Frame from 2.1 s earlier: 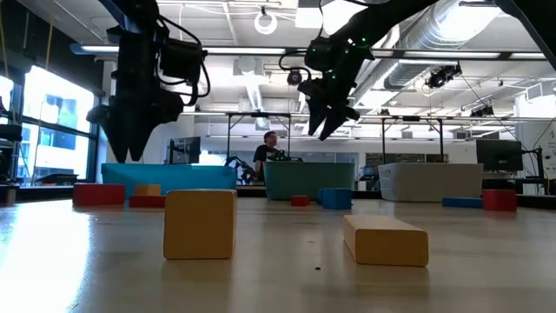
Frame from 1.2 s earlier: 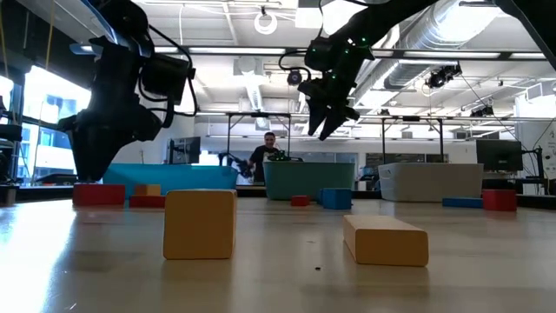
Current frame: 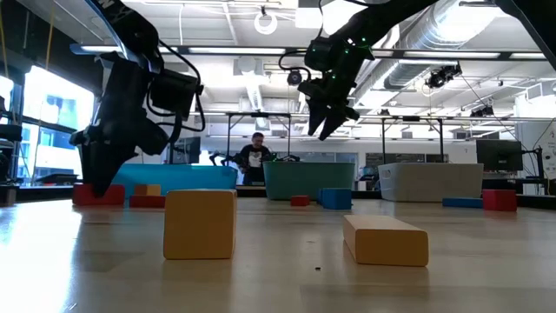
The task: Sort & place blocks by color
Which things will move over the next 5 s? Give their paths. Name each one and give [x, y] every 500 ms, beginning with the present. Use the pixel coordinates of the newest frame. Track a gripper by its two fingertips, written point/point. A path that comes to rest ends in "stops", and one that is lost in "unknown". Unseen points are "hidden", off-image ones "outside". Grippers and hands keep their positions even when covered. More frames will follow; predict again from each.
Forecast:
red rectangular block: [99, 194] [151, 165] [205, 130] [236, 100] [246, 83] [252, 68] [257, 53] [259, 48] [258, 50] [263, 59] [293, 90]
robot's left gripper: [89, 194]/[94, 195] [145, 168]/[151, 164] [205, 135]/[210, 129] [237, 104]/[240, 96] [249, 81]/[250, 73] [257, 65]/[258, 56] [260, 56]/[260, 46] [261, 51]/[261, 42] [261, 54]/[261, 40] [259, 62]/[259, 49] [254, 72]/[256, 57]
robot's right gripper: [310, 135]/[320, 140] [303, 128]/[312, 136] [281, 102]/[287, 116] [263, 82]/[268, 95] [259, 52]/[260, 68] [258, 37]/[258, 60] [259, 28]/[256, 53] [253, 29]/[252, 49] [252, 34]/[251, 44] [256, 46]/[257, 56] [275, 82]/[277, 90]

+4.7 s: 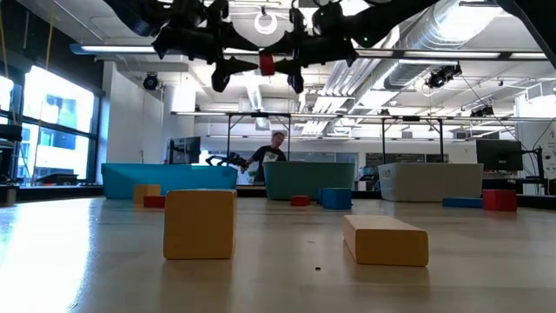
red rectangular block: [267, 63] [310, 108] [362, 130] [404, 148] hidden hidden hidden hidden hidden hidden hidden
robot's left gripper: [257, 67]/[258, 51] [253, 73]/[255, 58] [252, 76]/[255, 62] [251, 78]/[255, 66] [252, 77]/[256, 65] [253, 80]/[258, 68] [251, 94]/[257, 83] [252, 100]/[260, 86] [238, 114]/[248, 103] [238, 114]/[248, 104] [231, 119]/[241, 110]
robot's right gripper: [259, 54]/[260, 63] [298, 104]/[303, 110] [356, 130]/[362, 130] [397, 159]/[404, 157] [411, 180]/[421, 176] [400, 165]/[413, 161] [366, 149]/[376, 152] [360, 140]/[362, 147] [351, 136]/[344, 142] [345, 135]/[328, 141] [350, 170]/[332, 173]

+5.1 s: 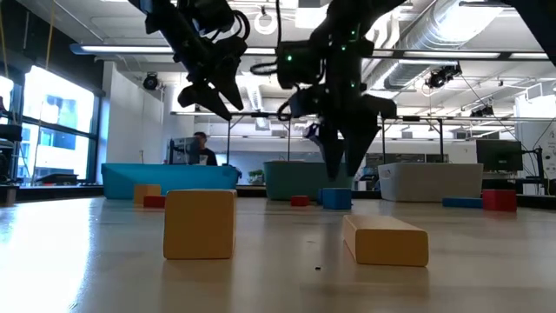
blue rectangular block: [337, 198] [337, 198] [338, 195] [307, 158] [268, 113] [254, 92] [247, 86] [236, 108] [223, 147] hidden hidden
robot's left gripper: [231, 119]/[241, 110] [231, 119]/[241, 110] [231, 119]/[241, 110] [225, 123]/[236, 113] [223, 118]/[234, 106] [227, 108]/[234, 96] [231, 93]/[235, 80] [222, 93]/[226, 79] [212, 107]/[219, 96] [207, 113]/[215, 104] [207, 115]/[215, 105]
robot's right gripper: [350, 177]/[333, 179] [353, 205]/[336, 205] [348, 205]/[342, 205] [319, 167]/[314, 168] [266, 113]/[266, 114] [250, 97]/[253, 100] [243, 86]/[247, 92] [226, 97]/[231, 103] [213, 141]/[219, 145] [211, 153]/[219, 157] [220, 143]/[232, 150]

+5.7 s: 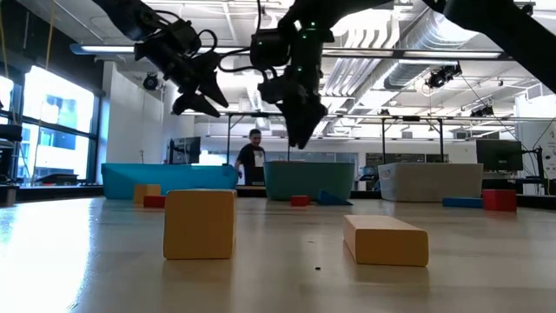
robot's left gripper: [220, 115]/[227, 107] [217, 118]/[224, 110] [223, 118]/[229, 110] [227, 117]/[233, 109] [230, 117]/[237, 108] [221, 124]/[229, 118] stops
robot's right gripper: [293, 147]/[300, 148] [342, 145]/[345, 140] [400, 150]/[407, 144] [461, 152]/[478, 150] [502, 160]/[524, 166] [546, 118]/outside outside outside outside outside outside

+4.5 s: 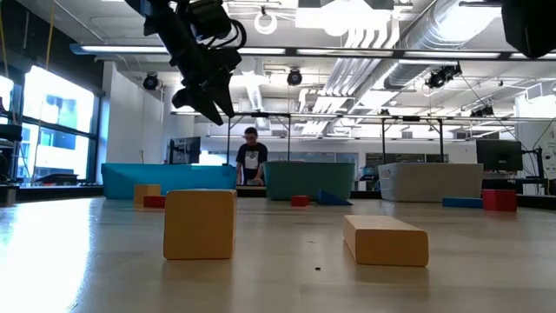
yellow rectangular block: hidden hidden hidden hidden hidden hidden [523, 136] [478, 121] [404, 95] [342, 77] [328, 95]
robot's left gripper: [222, 124]/[232, 118] [222, 124]/[232, 118] [222, 124]/[232, 118] [222, 124]/[232, 118] [222, 124]/[232, 118] [222, 124]/[232, 118] [219, 125]/[230, 120] [212, 128]/[223, 123] [210, 128]/[220, 124] [218, 124]/[227, 120] [229, 114]/[239, 108]
robot's right gripper: outside outside outside outside outside outside outside [408, 110]/[417, 122] [329, 83]/[335, 92] [336, 66]/[341, 72] [320, 76]/[325, 81]

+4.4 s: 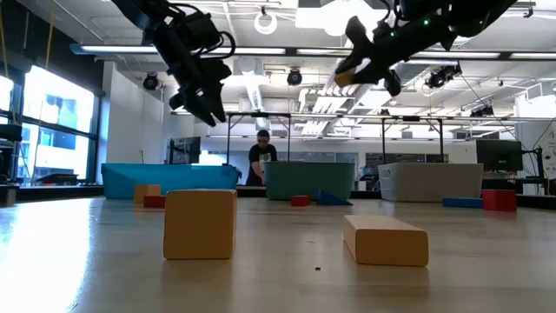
yellow rectangular block: [345, 74] [331, 92] [316, 110] [314, 146] [320, 156] hidden hidden hidden hidden hidden hidden
robot's left gripper: [215, 125]/[224, 122] [227, 116]/[237, 111] [227, 113]/[239, 107] [211, 127]/[225, 121] [182, 137]/[197, 134] [181, 136]/[196, 131] [183, 134]/[195, 129] [184, 134]/[193, 128] [185, 133]/[193, 126] [188, 131]/[196, 124] [202, 128]/[211, 120]
robot's right gripper: [335, 73]/[341, 80] [327, 72]/[332, 77] [311, 115]/[316, 117] [310, 151]/[314, 154] [316, 162]/[321, 165] [313, 161]/[322, 166] [317, 135]/[327, 143] [350, 128]/[361, 138] [358, 128]/[357, 137] [338, 153]/[333, 156] [331, 180]/[326, 181]

